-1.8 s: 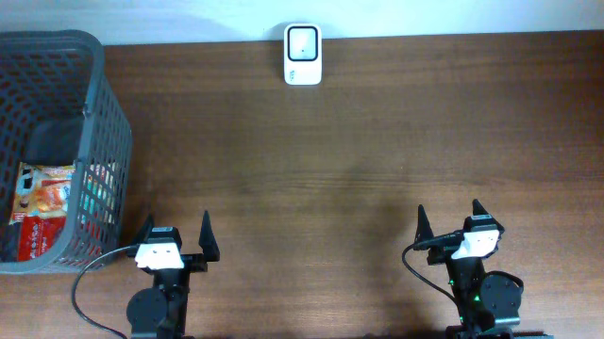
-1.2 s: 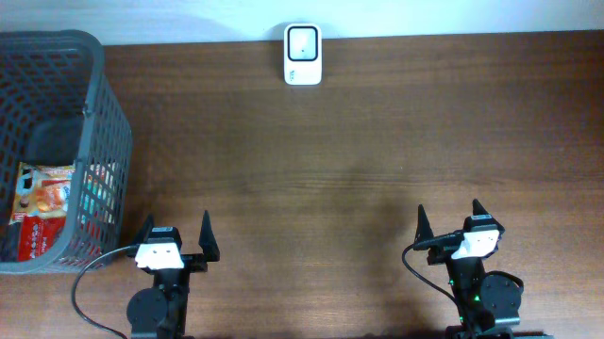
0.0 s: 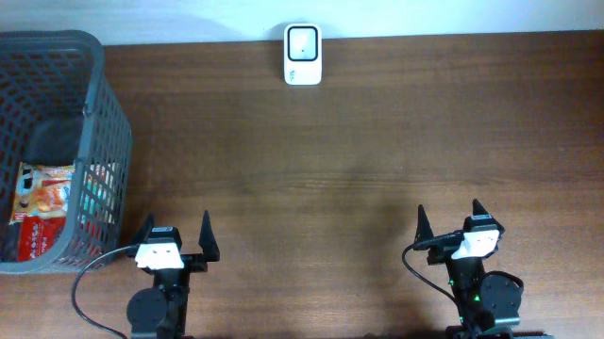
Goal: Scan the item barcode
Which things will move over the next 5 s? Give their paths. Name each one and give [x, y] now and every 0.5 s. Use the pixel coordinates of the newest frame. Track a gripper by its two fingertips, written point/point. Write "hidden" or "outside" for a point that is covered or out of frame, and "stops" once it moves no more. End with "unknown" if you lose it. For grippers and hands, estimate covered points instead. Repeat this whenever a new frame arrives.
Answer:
robot's left gripper: [153, 217]/[203, 213] [153, 217]/[203, 213] [153, 217]/[203, 213] [153, 217]/[203, 213] [153, 217]/[203, 213] [174, 203]/[233, 229] [143, 192]/[222, 233] [109, 101]/[181, 116] outside [37, 195]/[64, 171] [65, 215]/[97, 192]

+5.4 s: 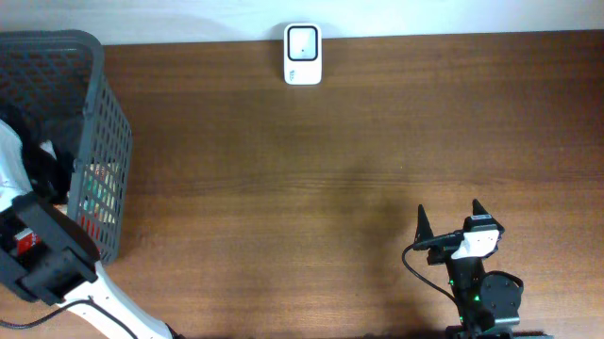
teal tissue pack: [90, 191] [183, 170] [277, 149] [351, 134] [344, 139] stops
orange tissue pack: hidden hidden hidden [53, 196] [53, 196] [53, 196] [52, 193] [42, 149] hidden hidden hidden
robot's left gripper: [84, 205]/[89, 202] outside [284, 89]/[288, 89] [330, 140]/[345, 143] [201, 68]/[251, 65] outside/[19, 159] [50, 210]/[62, 177] [28, 146]/[28, 146] [252, 85]/[252, 85] [306, 132]/[319, 140] [177, 21]/[238, 26]

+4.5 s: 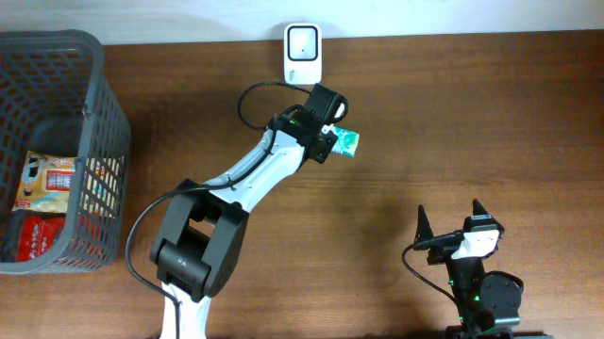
yellow snack bag: [64, 186] [64, 186] [64, 186] [64, 186] [64, 188] [64, 191] [50, 153] [68, 72] [171, 81] [270, 153] [288, 156]
robot's left gripper: [306, 132]/[319, 140] [177, 21]/[238, 26] [12, 167]/[45, 129] [57, 167]/[81, 139] [65, 192]/[91, 171] [52, 205]/[89, 175] [83, 189]/[85, 187] outside [223, 65]/[223, 65] [268, 141]/[268, 141] [275, 139]/[301, 152]

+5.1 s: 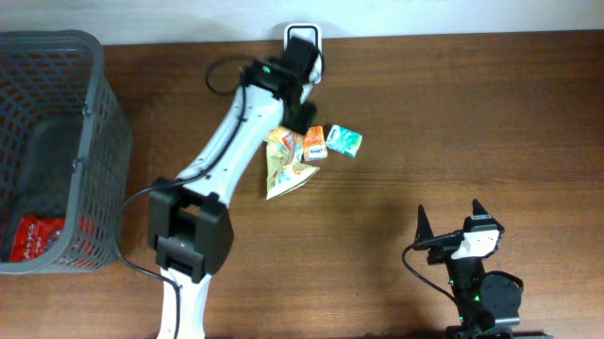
red candy bag: [51, 238] [51, 238] [51, 238] [51, 238] [49, 172] [135, 52] [338, 120] [356, 127] [374, 134] [385, 138] [385, 138]
robot's left gripper: [272, 110]/[301, 122] outside/[45, 54] [45, 227]/[72, 191] [63, 244]/[76, 229] [44, 169]/[44, 169] [131, 42]/[131, 42] [343, 106]/[343, 106] [358, 117]/[386, 128] [241, 56]/[297, 65] [163, 102]/[216, 86] [173, 115]/[227, 99]
robot's right gripper: [423, 207]/[472, 201] [423, 207]/[472, 201] [423, 207]/[472, 201] [423, 207]/[472, 201] [423, 207]/[472, 201] [423, 207]/[472, 201] [423, 207]/[472, 201] [423, 207]/[472, 201] [423, 207]/[472, 201] [423, 207]/[472, 201] [414, 205]/[463, 191]

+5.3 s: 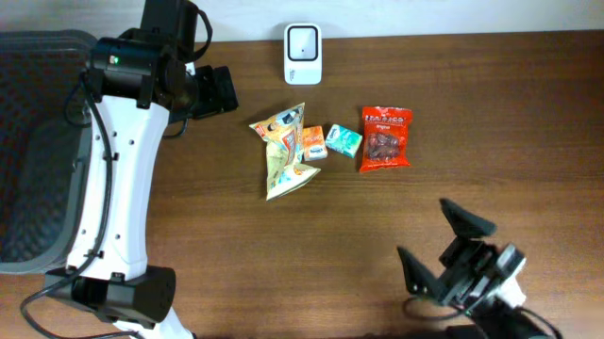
red candy bag: [385, 138] [385, 138] [385, 138] [385, 138] [382, 139] [379, 150] [379, 156] [380, 156] [388, 156] [399, 156] [407, 151]
robot's right gripper: [403, 246]/[443, 201] [371, 139]/[400, 141] [381, 133]/[419, 141] [381, 142]/[417, 149] [381, 144]/[389, 145] [373, 153]/[404, 158] [349, 148]/[377, 143] [334, 157]/[367, 149] [367, 164]/[391, 159] [396, 158]/[398, 158] [356, 133]/[356, 133]

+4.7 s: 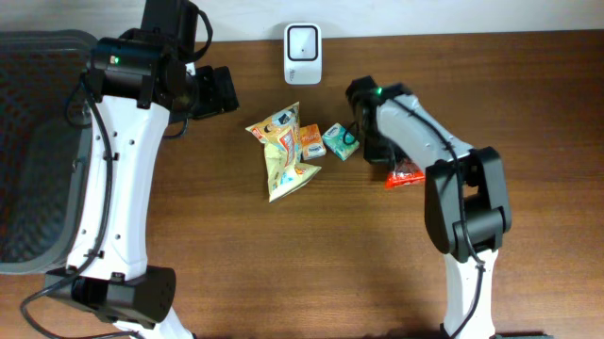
red candy bag: [402, 156] [410, 147] [427, 144] [437, 147] [426, 148] [412, 147] [410, 147] [419, 145] [399, 148] [371, 153] [390, 153]
robot's right gripper: [399, 160]/[399, 160] [381, 137]/[381, 138] [455, 135]/[459, 138] [412, 154]/[435, 153] [386, 134]/[386, 134] [425, 131]/[454, 139] [416, 148]/[430, 157] [442, 136]/[442, 136] [338, 164]/[352, 159] [337, 143]/[346, 142] [375, 144]/[389, 146]

